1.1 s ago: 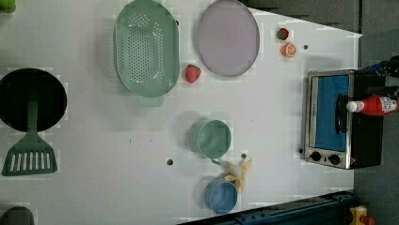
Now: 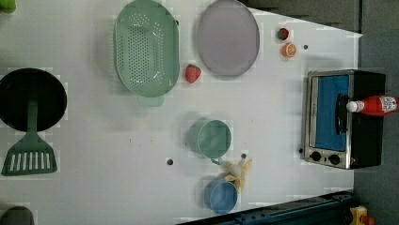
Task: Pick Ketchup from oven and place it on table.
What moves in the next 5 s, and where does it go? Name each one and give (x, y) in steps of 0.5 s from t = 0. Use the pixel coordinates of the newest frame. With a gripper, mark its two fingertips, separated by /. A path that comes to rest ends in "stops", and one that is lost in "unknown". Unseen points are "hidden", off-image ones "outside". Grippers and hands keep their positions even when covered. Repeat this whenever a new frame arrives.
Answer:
red ketchup bottle: (375, 106) (375, 106) (375, 106) (375, 107) (375, 109) (380, 109) (390, 108) hidden (340, 88) (286, 111) (267, 124)
black two-finger gripper: outside outside outside outside (382, 99)/(384, 121) (385, 97)/(389, 119) (393, 95)/(397, 118) outside (327, 72)/(350, 94) (274, 99)/(296, 113) (263, 110)/(281, 124)

